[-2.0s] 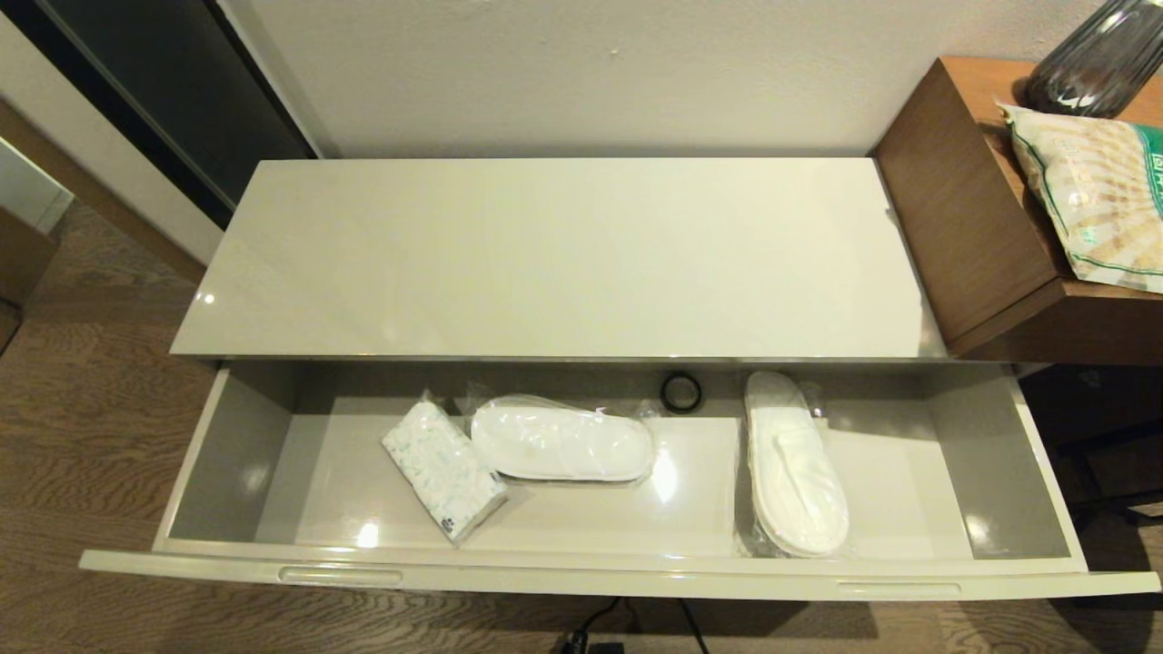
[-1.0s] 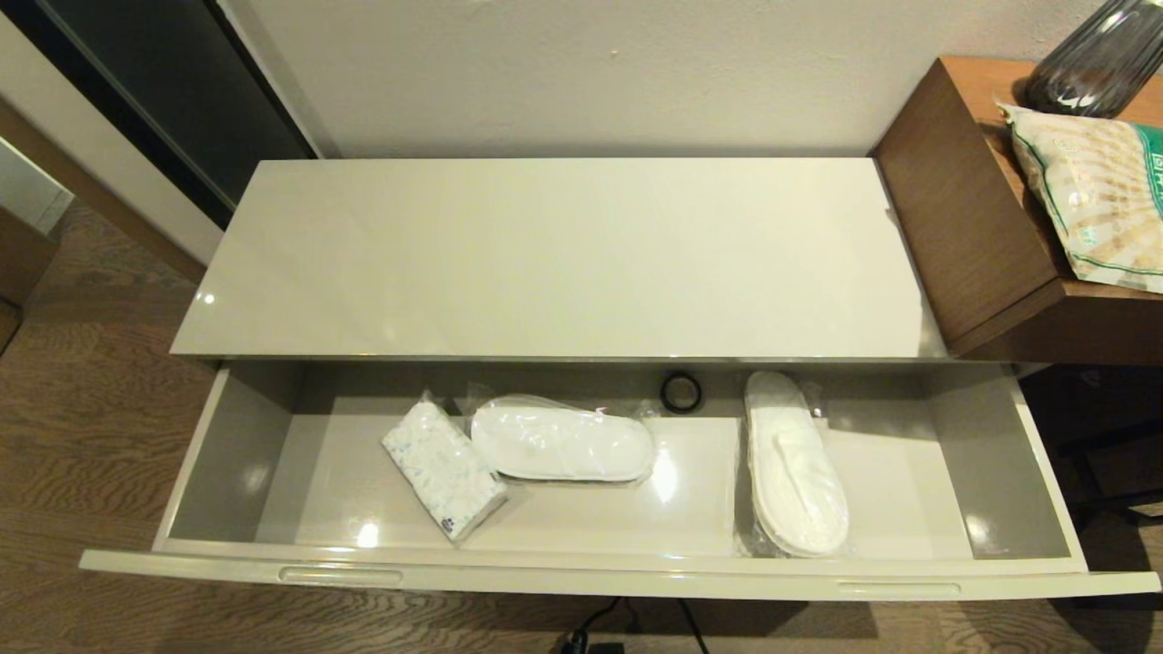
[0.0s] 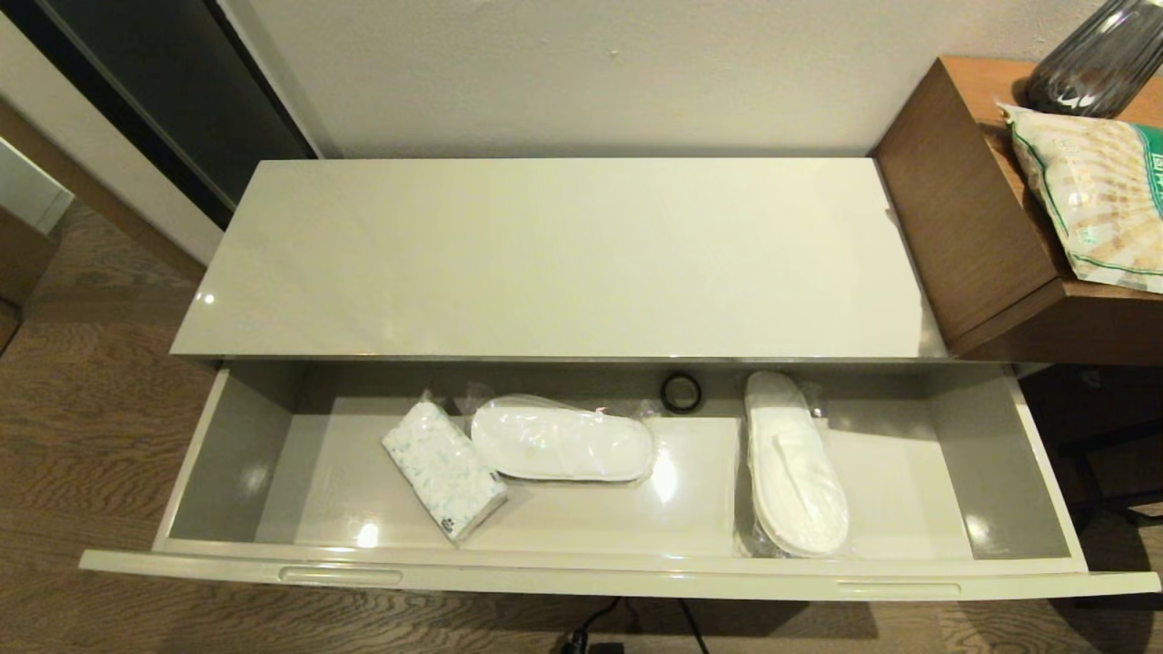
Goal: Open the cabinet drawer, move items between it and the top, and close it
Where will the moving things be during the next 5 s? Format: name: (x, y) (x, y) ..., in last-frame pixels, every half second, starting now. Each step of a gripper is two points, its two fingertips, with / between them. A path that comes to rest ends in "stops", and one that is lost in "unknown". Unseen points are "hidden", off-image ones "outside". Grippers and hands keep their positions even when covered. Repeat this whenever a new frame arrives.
robot's right gripper: outside outside outside outside outside (1147, 546)/(1150, 548) (1015, 512)/(1018, 513) (1004, 520)/(1006, 521) (1018, 529)/(1021, 530) (1042, 594)/(1045, 596) (1000, 601)/(1003, 603)

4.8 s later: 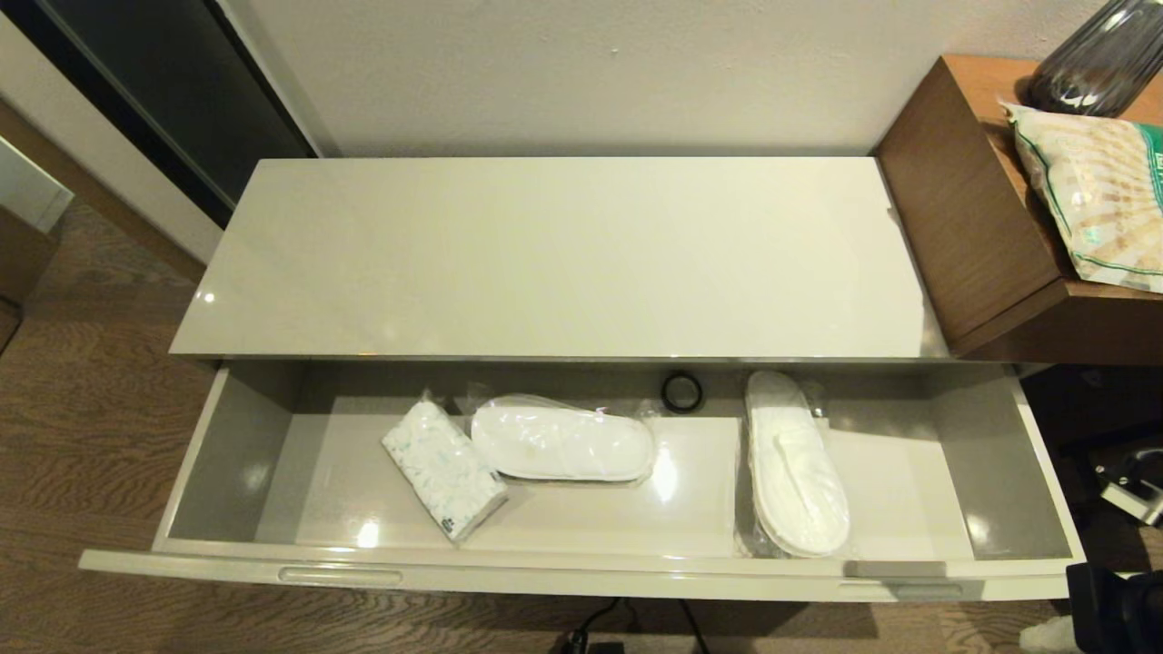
glossy white cabinet drawer: (618, 480) (618, 480) (618, 480) (618, 480) (618, 478) (618, 450) (618, 406) stops
white slippers in plastic wrap: (794, 465) (794, 465) (794, 465) (794, 465) (793, 463) (784, 408) (772, 327) hidden hidden hidden hidden
robot's right gripper: (1018, 611)/(1021, 613) (980, 611)/(983, 613) (937, 619)/(940, 621) (888, 620)/(890, 622) (859, 616)/(862, 618) (849, 511)/(851, 513) (847, 434)/(849, 435) (858, 397)/(860, 399) (919, 382)/(921, 384) outside outside

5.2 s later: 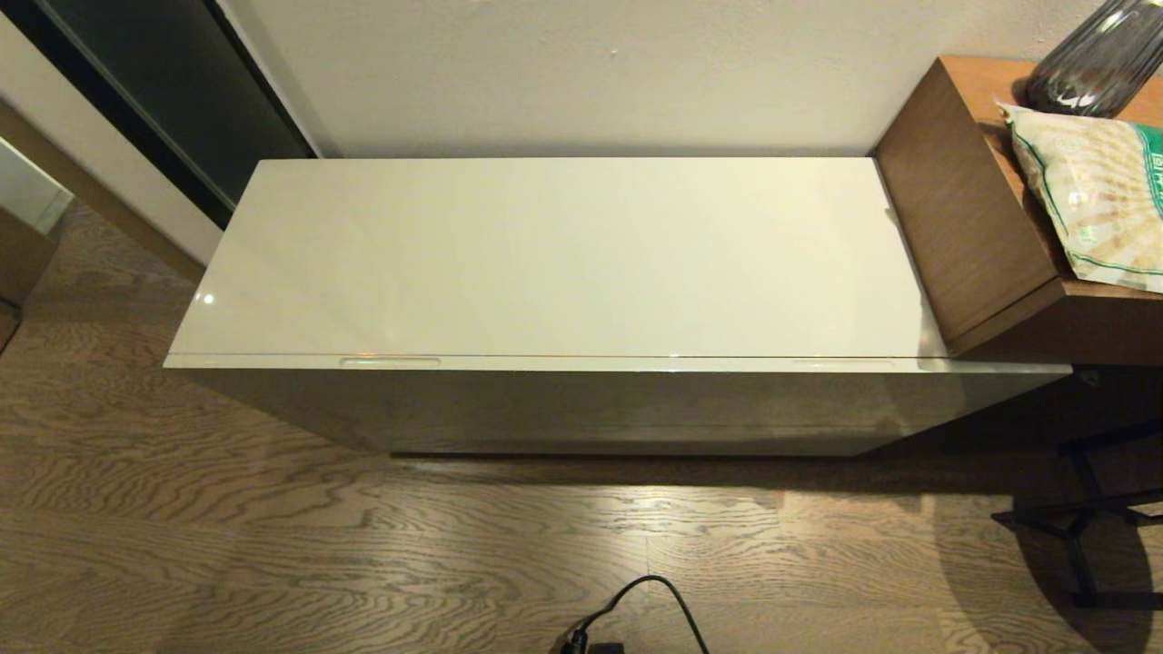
robot's right gripper: outside outside outside outside outside outside outside outside (962, 376)/(964, 377) (854, 296)/(856, 297) (848, 315)/(850, 315)

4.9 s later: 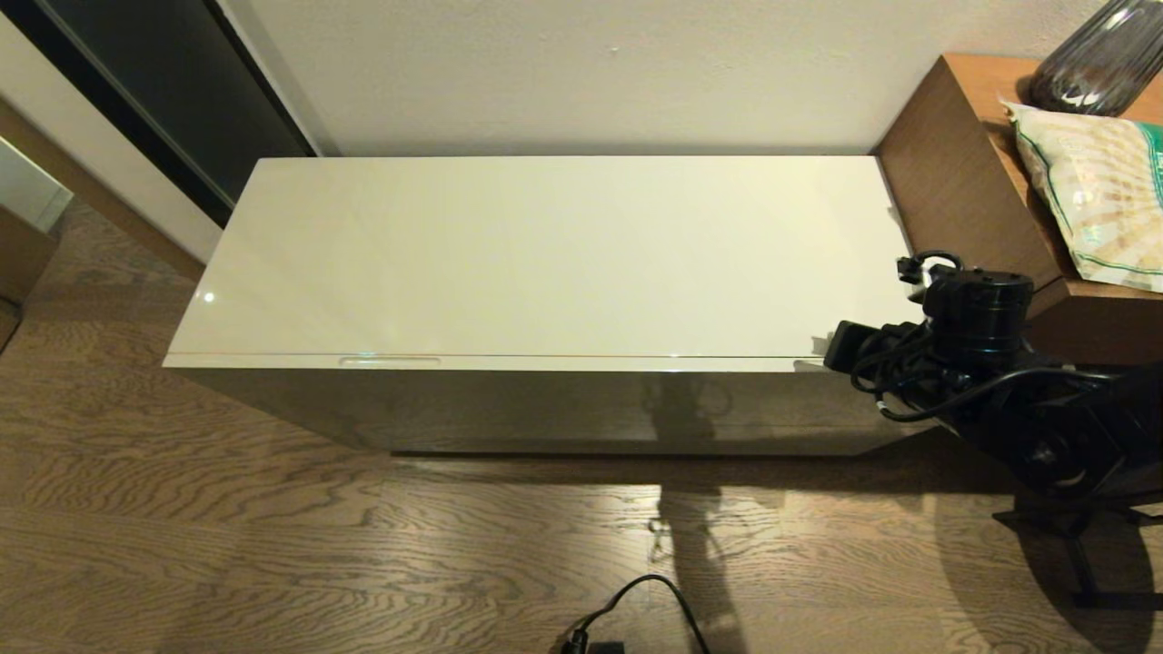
glossy white cabinet drawer: (618, 400) (618, 400) (618, 400) (618, 400) (618, 401) (618, 404) (618, 421) (618, 464) (618, 488) (618, 507) (618, 507)
white slippers in plastic wrap: hidden hidden hidden hidden hidden hidden hidden (790, 439) (796, 472) (801, 498) (801, 498)
robot's right gripper: (847, 311)/(850, 311) (848, 337)/(850, 337) (838, 375)/(841, 376) (839, 386)/(840, 387) (845, 386)/(847, 387) (857, 408)/(859, 409) (872, 430)/(874, 431) (958, 514)/(961, 515) (1078, 567)/(1082, 568) (1065, 545)/(1068, 546) (953, 451)/(956, 452)

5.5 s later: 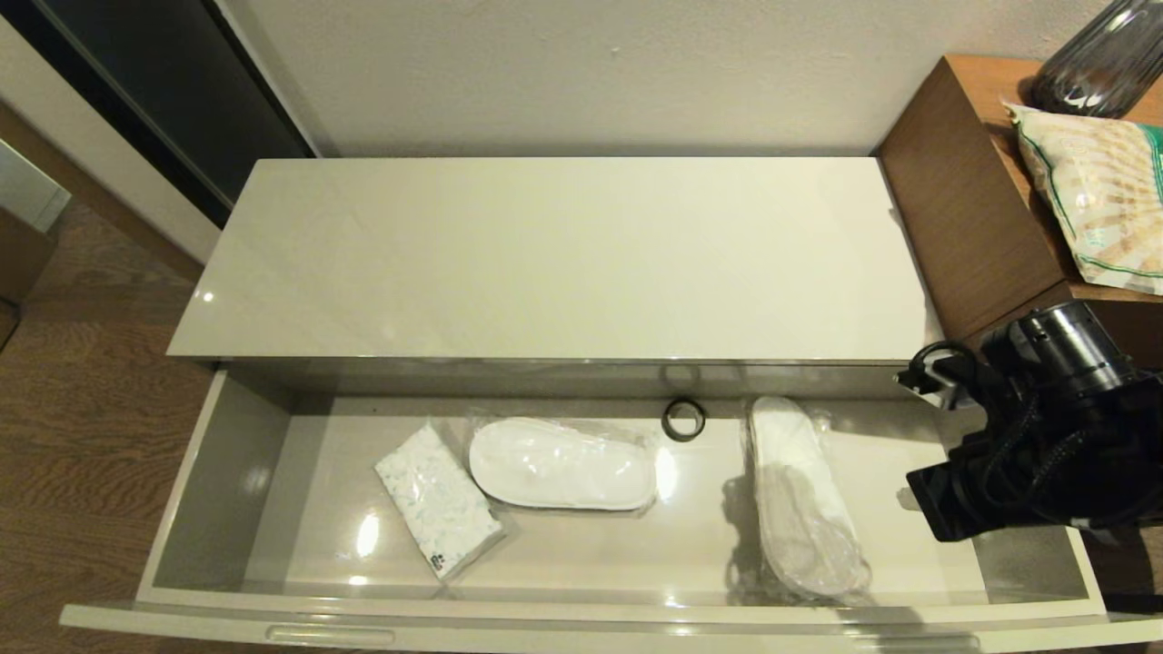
robot's right gripper: (901, 486)/(904, 485) (948, 525)/(950, 523) (934, 507)/(953, 495) (886, 537)/(963, 534) (812, 515)/(896, 525) (785, 488)/(864, 499) (787, 484)/(864, 492) (785, 509)/(861, 518) (784, 526)/(845, 532) (804, 521)/(841, 523) (850, 508)/(863, 509)

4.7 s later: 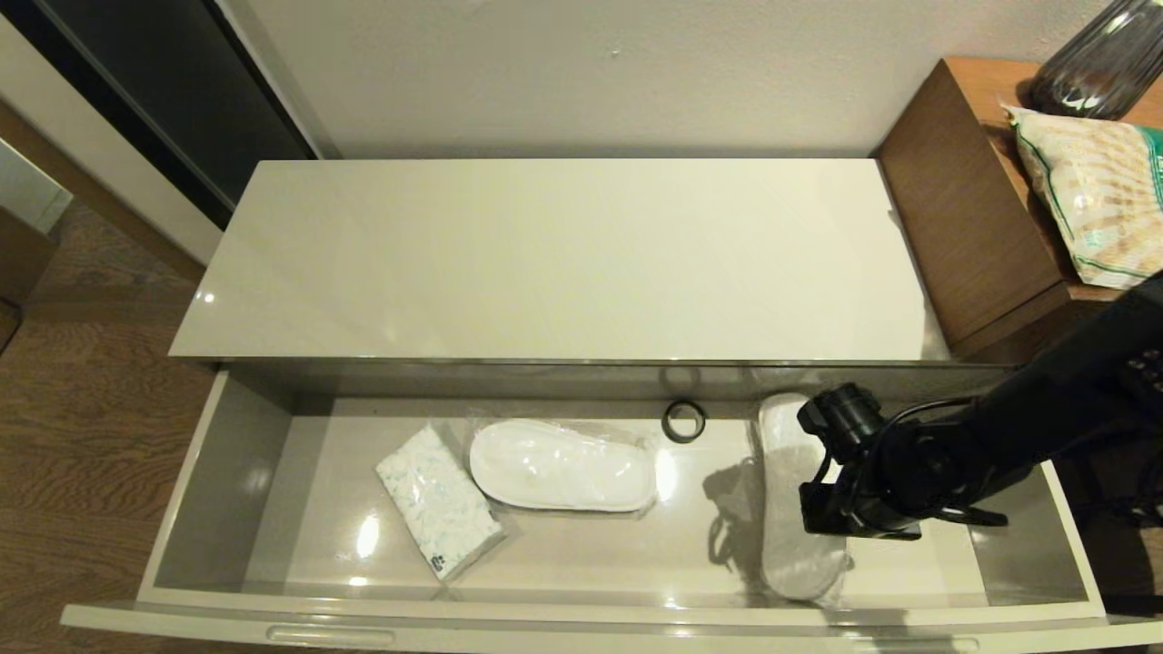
white slippers in plastic wrap: (803, 498) (827, 492) (860, 488) (914, 470) (972, 420) (921, 324) (909, 304) (899, 289) stops
robot's right gripper: (832, 516)/(844, 517) (859, 495)/(871, 495) (891, 473)/(904, 474) (952, 461)/(966, 462) (1019, 383)/(1035, 384) (974, 304)/(987, 304) (928, 249)/(940, 247) (907, 259)/(965, 247) (926, 269)/(1020, 249) (1028, 391)/(1125, 380) outside

